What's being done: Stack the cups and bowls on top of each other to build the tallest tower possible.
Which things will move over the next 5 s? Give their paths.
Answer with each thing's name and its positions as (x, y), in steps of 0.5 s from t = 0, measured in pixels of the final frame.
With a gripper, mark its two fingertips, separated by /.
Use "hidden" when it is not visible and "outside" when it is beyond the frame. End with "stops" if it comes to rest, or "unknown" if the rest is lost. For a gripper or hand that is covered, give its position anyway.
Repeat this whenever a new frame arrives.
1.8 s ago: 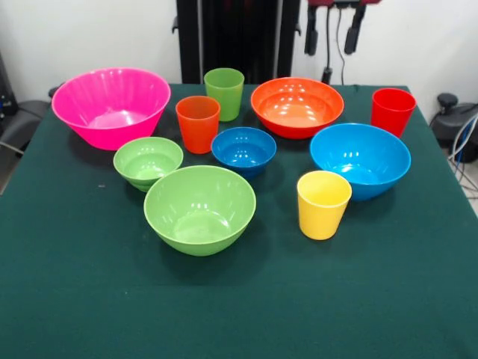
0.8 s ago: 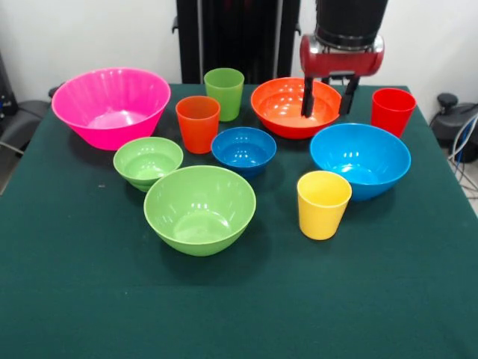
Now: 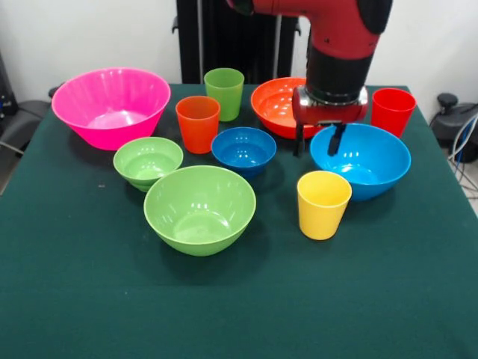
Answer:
large blue bowl: (359, 161) (359, 161) (339, 151) (339, 153) (359, 162) (376, 167) (385, 166) (391, 165) (394, 165) (388, 167) (352, 167)
gripper: (330, 151)/(305, 152) (322, 167)/(298, 168) (315, 174)/(291, 175) (316, 180)/(292, 181) (322, 182)/(297, 184) (347, 185)/(323, 188) (356, 185)/(340, 188) (353, 184)/(352, 184) (355, 183)/(354, 183) (351, 185)/(350, 185) (312, 177)/(312, 177)

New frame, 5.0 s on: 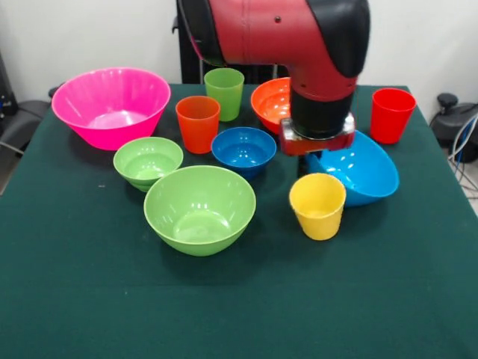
large blue bowl: (352, 167) (301, 168) (261, 168) (248, 168) (246, 169) (245, 170) (254, 169) (259, 174) (264, 178) (265, 179) (268, 175)
yellow cup: (318, 206) (285, 233) (270, 243) (266, 241) (264, 239) (260, 236) (257, 234) (260, 236) (264, 239) (267, 241) (263, 238)
large green bowl: (199, 210) (194, 211) (174, 216) (161, 219) stops
small blue bowl: (243, 152) (233, 149) (227, 142) (226, 137) (225, 136) stops
orange cup: (198, 124) (194, 121) (189, 114) (187, 108) stops
gripper: (310, 176)/(310, 176) (263, 173)/(263, 173) (214, 171)/(214, 171) (205, 173)/(205, 173) (222, 173)/(196, 173) (227, 174)/(201, 175) (237, 171)/(211, 173) (247, 180)/(220, 183) (260, 189)/(233, 193) (266, 186)/(238, 190) (271, 165)/(243, 170)

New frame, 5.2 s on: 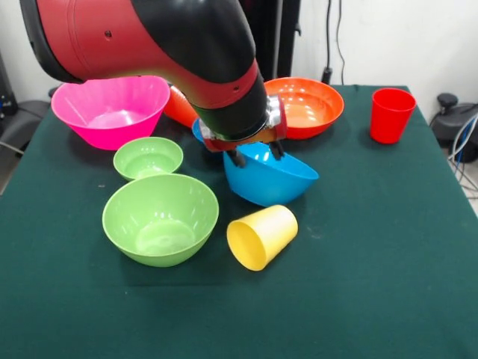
large blue bowl: (269, 173) (271, 173) (272, 173) (273, 171) (278, 186) (279, 191) stops
yellow cup: (261, 237) (259, 235) (258, 235) (257, 234) (284, 267) (361, 329) (453, 345) (477, 355) hidden hidden hidden
gripper: (276, 158)/(248, 164) (289, 157)/(260, 163) (301, 153)/(272, 160) (311, 144)/(283, 153) (324, 136)/(296, 146) (337, 126)/(309, 137) (344, 133)/(317, 144) (361, 140)/(336, 150) (379, 140)/(354, 150) (375, 119)/(348, 125) (367, 89)/(341, 88)

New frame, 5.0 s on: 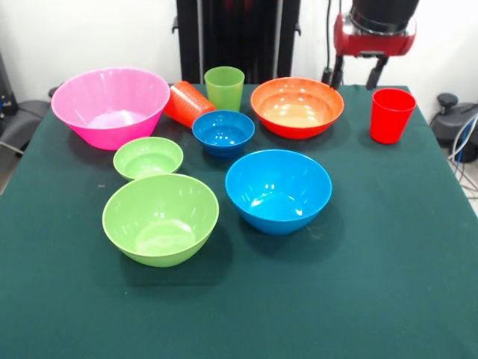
gripper: (372, 94)/(346, 94) (345, 80)/(319, 77) (316, 80)/(290, 76) (280, 76)/(255, 69) (249, 76)/(225, 69) (227, 78)/(203, 70) (213, 87)/(190, 79) (212, 104)/(190, 98) (227, 114)/(206, 110) (237, 116)/(217, 112) (248, 119)/(227, 116)

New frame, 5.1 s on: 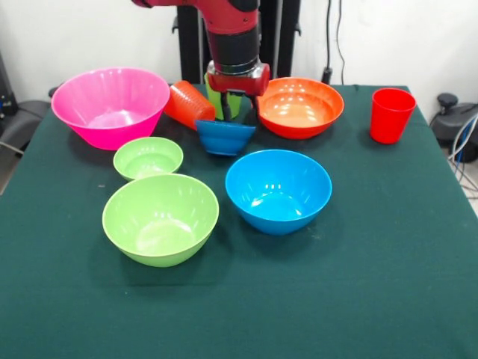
small blue bowl: (225, 137) (214, 141) (211, 144) stops
shallow orange bowl: (297, 107) (299, 107) (304, 106) (307, 106) stops
gripper: (255, 123)/(234, 120) (260, 124)/(240, 122) (274, 126)/(253, 125) (288, 126)/(266, 125) (289, 118)/(266, 117) (288, 114)/(265, 113) (306, 114)/(281, 113) (312, 116)/(287, 114) (292, 116)/(267, 113) (270, 125)/(245, 121) (248, 136)/(223, 132)

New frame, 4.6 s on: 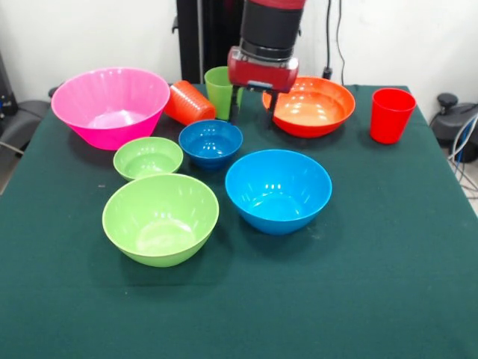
small blue bowl: (211, 144) (211, 144) (207, 142) (206, 141) (208, 141) (218, 141) (215, 141) (214, 139) (223, 134) (252, 118) (289, 93)
gripper: (264, 128)/(239, 124) (247, 137)/(222, 133) (239, 148)/(215, 144) (240, 156)/(218, 153) (249, 159)/(226, 156) (253, 155)/(235, 153) (241, 152)/(239, 152) (240, 148)/(240, 148) (249, 143)/(249, 143) (278, 129)/(278, 129) (320, 103)/(320, 103)

